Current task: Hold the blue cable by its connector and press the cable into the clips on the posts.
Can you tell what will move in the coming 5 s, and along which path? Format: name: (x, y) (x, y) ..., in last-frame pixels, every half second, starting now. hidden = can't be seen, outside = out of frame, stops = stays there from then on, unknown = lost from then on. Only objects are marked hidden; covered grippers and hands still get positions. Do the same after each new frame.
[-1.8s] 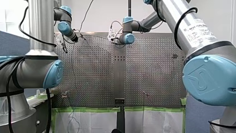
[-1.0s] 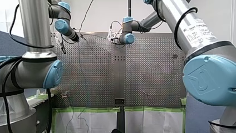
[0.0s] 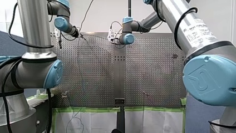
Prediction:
robot's left gripper: (76, 34) (79, 33) (80, 34) (80, 35) (80, 36) (83, 35) (85, 34) (87, 37) stops

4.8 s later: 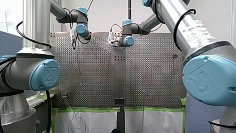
blue cable: (81, 78) (81, 78) (81, 78) (81, 80) (82, 83) (83, 86) (86, 87) (87, 88) (90, 88) (93, 87) (95, 85)
robot's left gripper: (88, 36) (88, 36) (89, 38) (94, 46) (98, 56) (100, 62) (103, 68) (106, 75) (108, 82) (110, 90) (113, 98)
robot's right gripper: (113, 43) (113, 44) (113, 44) (115, 51) (116, 57) (121, 62) (123, 69) (127, 84) (133, 97) (138, 103) (142, 104)

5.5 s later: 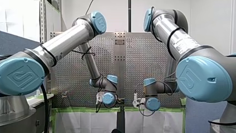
blue cable: (97, 84) (100, 83) (104, 82) (106, 81) (109, 80) stops
robot's left gripper: (115, 97) (119, 97) (126, 96) (133, 94) (135, 99) (136, 95) (137, 96) (137, 96) (137, 95) (137, 93) (136, 91)
robot's right gripper: (145, 103) (150, 101) (155, 97) (161, 95) (165, 93) (165, 98) (166, 97) (167, 100) (168, 100) (167, 99) (167, 98)

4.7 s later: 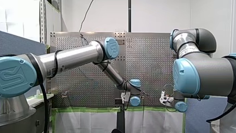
robot's left gripper: (136, 92) (136, 91) (136, 92) (135, 99) (136, 95) (137, 95) (139, 95) (141, 92) (144, 94) (146, 95) (146, 97)

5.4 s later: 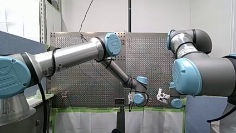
robot's left gripper: (146, 97) (146, 97) (147, 91) (144, 82) (139, 79) (136, 74) (132, 71) (128, 65) (124, 58) (121, 63) (117, 77)
robot's right gripper: (164, 96) (164, 96) (164, 96) (164, 96) (163, 96) (163, 96) (163, 96) (163, 96) (163, 96) (164, 95) (167, 91)

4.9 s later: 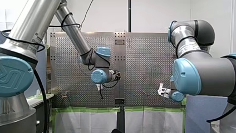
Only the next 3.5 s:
blue cable: (111, 80) (113, 78) (114, 76) stops
robot's left gripper: (118, 75) (112, 84) (106, 90) stops
robot's right gripper: (166, 92) (166, 84) (165, 75) stops

